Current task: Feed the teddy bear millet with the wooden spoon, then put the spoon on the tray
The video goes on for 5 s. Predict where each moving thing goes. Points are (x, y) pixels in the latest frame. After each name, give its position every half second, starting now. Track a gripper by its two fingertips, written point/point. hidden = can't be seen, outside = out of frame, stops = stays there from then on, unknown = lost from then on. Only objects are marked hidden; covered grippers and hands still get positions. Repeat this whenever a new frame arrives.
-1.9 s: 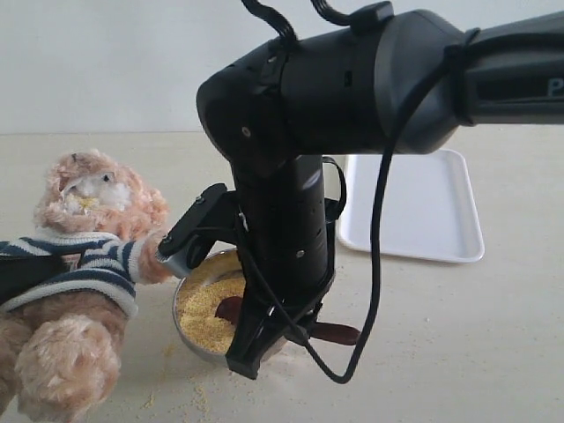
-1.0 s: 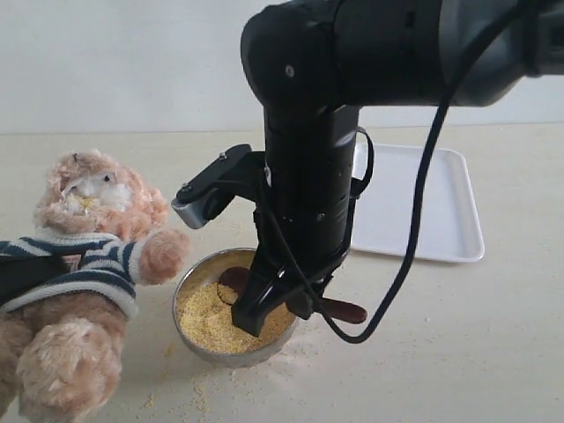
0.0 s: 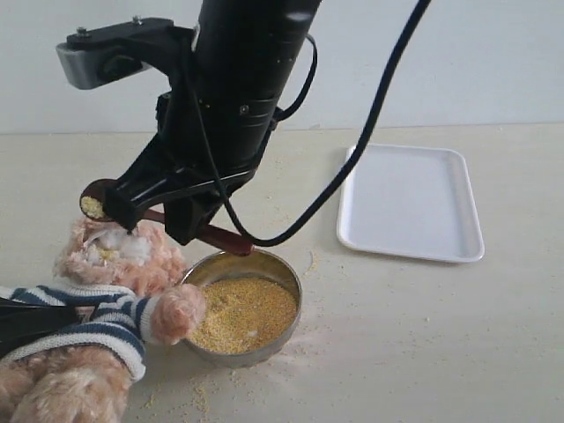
dark wooden spoon: (161, 219) (153, 239) (167, 232) (173, 216) (176, 209) (176, 208) (175, 209) (181, 218) (290, 205) (400, 192) (488, 181)
teddy bear in striped sweater: (80, 337) (80, 335) (80, 333) (79, 326) (79, 323) (79, 323) (79, 323) (79, 323) (79, 319) (79, 315) (77, 307)
robot's left gripper: (76, 342)/(83, 316) (78, 339)/(83, 313) (79, 336)/(84, 310) (79, 332)/(84, 307) (79, 326)/(83, 301) (79, 325)/(82, 300) (79, 325)/(82, 300) (79, 325)/(83, 300) (80, 326)/(84, 301) (76, 317)/(82, 296) (76, 318)/(82, 298)
robot's right gripper: (175, 237)/(186, 228) (167, 257)/(177, 248) (190, 246)/(194, 232) (194, 225)/(196, 211) (197, 224)/(201, 210) (197, 224)/(201, 210) (195, 227)/(199, 213) (197, 236)/(204, 222) (203, 148)/(211, 133) (417, 94)/(429, 86) (494, 208)/(505, 201)

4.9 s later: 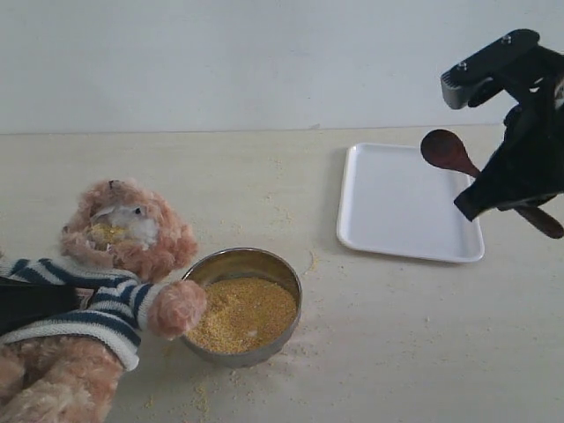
dark wooden spoon: (488, 182) (489, 176) (489, 171) (471, 173) (426, 186) (380, 199) (383, 193) (387, 191) stops
teddy bear in striped sweater: (78, 312) (72, 288) (66, 263) (64, 247) (69, 244) (74, 240) (71, 250) (77, 266) (78, 269) stops
robot's left gripper: (76, 318)/(82, 298) (78, 328)/(84, 309) (66, 282)/(70, 259) (65, 250)/(68, 229) (78, 242)/(82, 223) (77, 239)/(81, 221) (70, 256)/(77, 238) (81, 270)/(91, 251) (79, 273)/(89, 255) (74, 278)/(86, 260) (70, 282)/(89, 257)
robot's right gripper: (498, 196)/(509, 189) (481, 239)/(491, 233) (498, 201)/(510, 199) (470, 194)/(482, 192) (456, 198)/(467, 194) (383, 227)/(392, 219) (399, 218)/(408, 210) stops

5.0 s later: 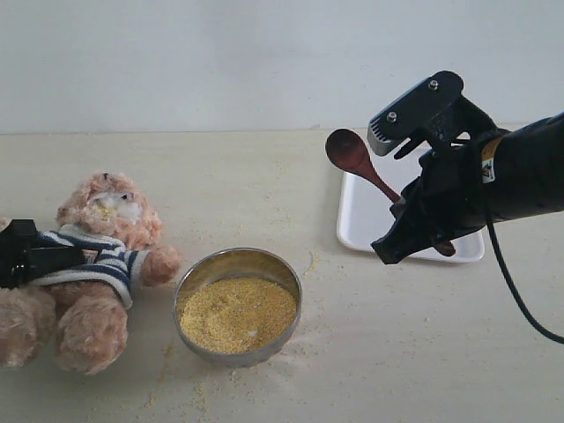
robot's left gripper: (70, 282)/(89, 257) (63, 287)/(94, 252) (35, 271)/(55, 229) (17, 266)/(18, 253) outside outside outside outside outside outside outside

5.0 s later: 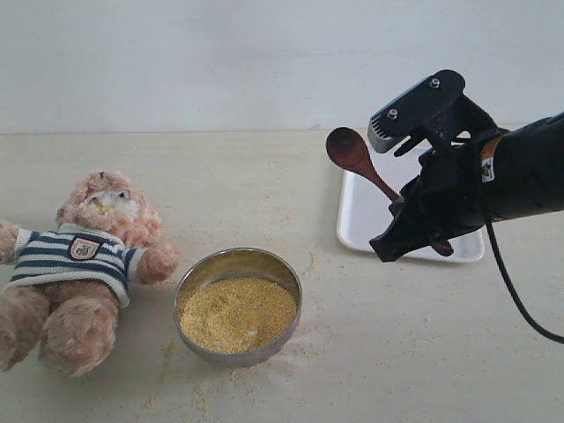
dark wooden spoon: (386, 189) (386, 189) (386, 189) (387, 189) (386, 189) (389, 184) (404, 168) (407, 172) (396, 193) (396, 200) (397, 207)
robot's right gripper: (397, 214)/(406, 207) (397, 214)/(406, 207) (398, 215)/(407, 208) (397, 215)/(407, 207) (400, 217)/(409, 210) (399, 215)/(409, 209) (441, 147)/(452, 143) (405, 196)/(414, 193) (399, 210)/(408, 207) (397, 214)/(406, 211) (406, 238)/(430, 229)

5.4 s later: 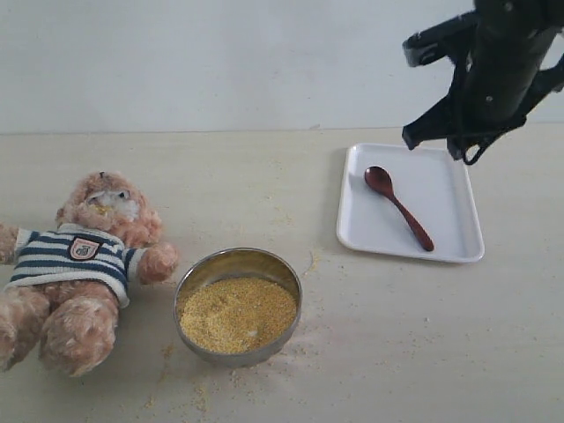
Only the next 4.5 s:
robot's right gripper: (452, 153)/(480, 142) (518, 111)/(520, 111) outside outside outside outside stops

